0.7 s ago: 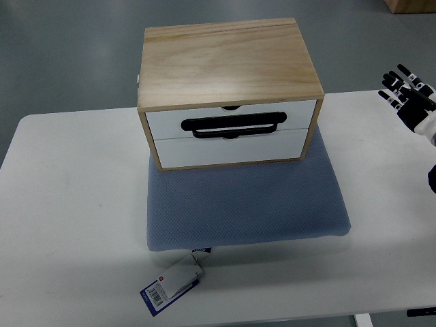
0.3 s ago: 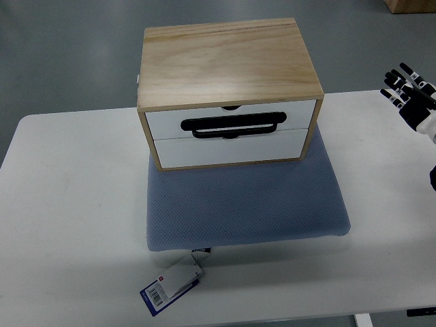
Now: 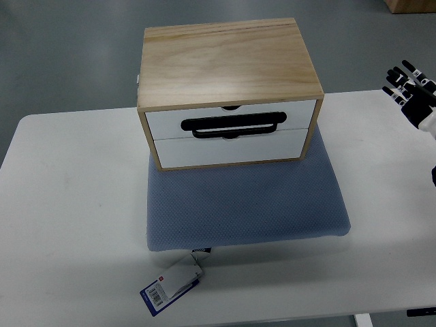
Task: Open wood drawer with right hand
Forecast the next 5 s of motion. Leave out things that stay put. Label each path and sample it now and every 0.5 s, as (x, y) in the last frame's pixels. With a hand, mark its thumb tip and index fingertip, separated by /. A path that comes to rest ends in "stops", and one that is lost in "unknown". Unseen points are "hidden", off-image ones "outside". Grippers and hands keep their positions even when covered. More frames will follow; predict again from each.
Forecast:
five-fingered robot hand: (388, 78)/(403, 61) (390, 74)/(406, 58) (393, 70)/(410, 54) (379, 62)/(389, 44) (353, 50)/(354, 30) (327, 38)/(318, 16) (282, 90)/(268, 58) (248, 123)/(225, 92) (237, 147)/(222, 111) (243, 156)/(231, 120) (245, 165)/(235, 130)

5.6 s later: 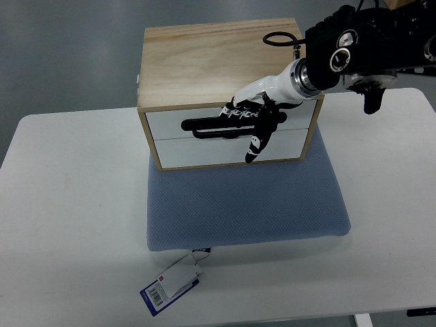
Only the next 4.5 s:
white-fronted wooden drawer with black handle: (229, 95) (229, 96) (230, 100) (232, 114) (235, 127) stops
five-fingered robot hand: (247, 162)/(238, 126) (247, 164)/(238, 127) (253, 169)/(243, 133) (263, 183)/(248, 150) (273, 197)/(253, 166) (293, 140)/(277, 113) (314, 65)/(306, 44) (337, 24)/(338, 5) (361, 31)/(375, 13) (386, 39)/(411, 21)

